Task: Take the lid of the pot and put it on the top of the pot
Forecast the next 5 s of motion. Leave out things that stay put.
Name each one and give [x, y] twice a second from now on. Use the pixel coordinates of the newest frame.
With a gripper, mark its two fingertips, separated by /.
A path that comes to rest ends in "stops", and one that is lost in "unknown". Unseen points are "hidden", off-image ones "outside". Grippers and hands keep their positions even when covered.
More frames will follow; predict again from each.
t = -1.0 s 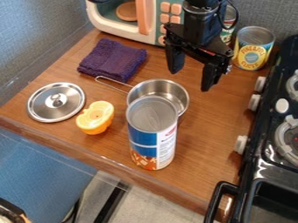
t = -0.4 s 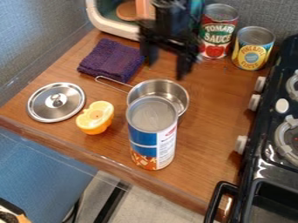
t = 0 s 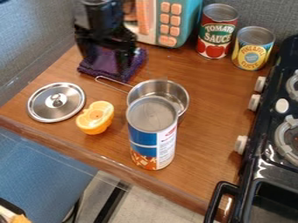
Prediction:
round steel pot lid: [56, 102] [56, 102] [55, 101] [53, 99] [62, 92] [78, 78] [116, 72] [145, 76] [158, 91] [160, 97] [161, 97]
black robot gripper: [89, 62]/[122, 74] [55, 86]/[86, 96] [37, 100]/[62, 109] [42, 102]/[58, 108] [51, 95]/[61, 99] [68, 79]/[77, 84] [104, 73]/[115, 79] [133, 76]/[144, 83] [147, 89]/[158, 96] [149, 94]/[164, 101] [145, 95]/[170, 103]

